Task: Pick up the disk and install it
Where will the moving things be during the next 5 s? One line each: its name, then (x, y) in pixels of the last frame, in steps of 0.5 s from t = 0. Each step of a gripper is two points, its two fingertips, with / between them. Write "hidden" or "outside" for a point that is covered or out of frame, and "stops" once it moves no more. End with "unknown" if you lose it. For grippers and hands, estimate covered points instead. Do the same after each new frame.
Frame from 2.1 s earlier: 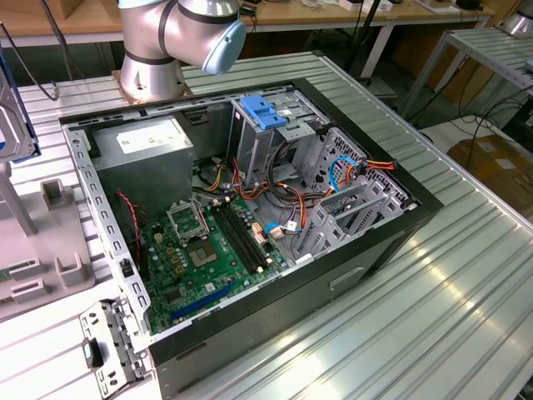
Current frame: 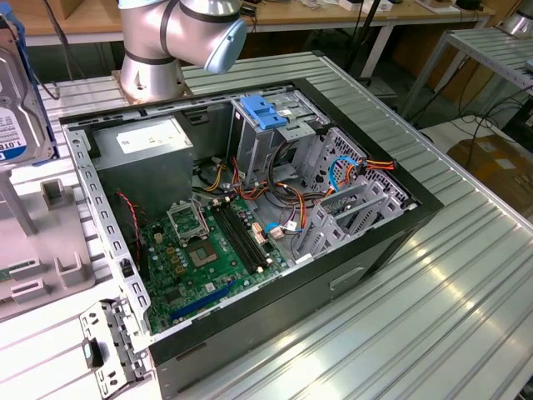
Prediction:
hard disk in blue caddy: (4, 106) (6, 105) (8, 105) (10, 104) (14, 104) (18, 103) (23, 103) (28, 103) (33, 102) (38, 102) (44, 102)
gripper: outside outside outside outside outside outside outside outside (0, 96)/(8, 114) (9, 95)/(17, 113) (16, 95)/(24, 112)

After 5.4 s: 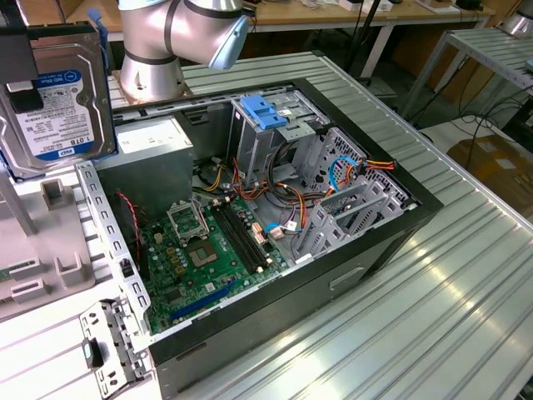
hard disk in blue caddy: (48, 102) (55, 101) (61, 101) (66, 100) (72, 100) (78, 100) (85, 99) (92, 99) (98, 98) (106, 98) (113, 97)
gripper: (22, 94)/(30, 112) (29, 94)/(37, 111) (36, 93)/(44, 111) (42, 93)/(51, 110) (49, 93)/(58, 110) (56, 92)/(66, 109) (63, 92)/(72, 109) (70, 91)/(79, 108) (77, 91)/(86, 107) (85, 90)/(95, 107) (93, 90)/(103, 106)

